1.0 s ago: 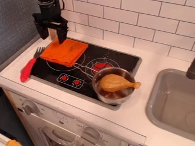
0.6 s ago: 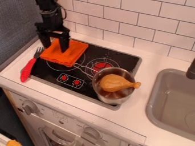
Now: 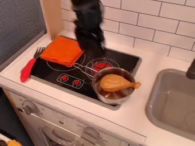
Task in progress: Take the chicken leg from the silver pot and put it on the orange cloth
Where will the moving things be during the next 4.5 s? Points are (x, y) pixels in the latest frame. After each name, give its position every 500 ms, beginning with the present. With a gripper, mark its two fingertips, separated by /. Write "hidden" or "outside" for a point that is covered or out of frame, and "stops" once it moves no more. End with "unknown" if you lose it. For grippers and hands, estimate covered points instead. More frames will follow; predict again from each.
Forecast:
toy chicken leg: (117, 83) (117, 83) (118, 85) (120, 84) (114, 80) (88, 36) (68, 31) (60, 39) (60, 46) (61, 47)
black robot gripper: (83, 50)/(97, 59) (100, 71)/(107, 83) (121, 79)/(123, 94) (121, 80)/(123, 96) (114, 77)/(119, 94) (79, 40)/(94, 49) (58, 36)/(75, 42) (49, 44)/(67, 48) (48, 46)/(67, 49) (48, 38)/(66, 42)

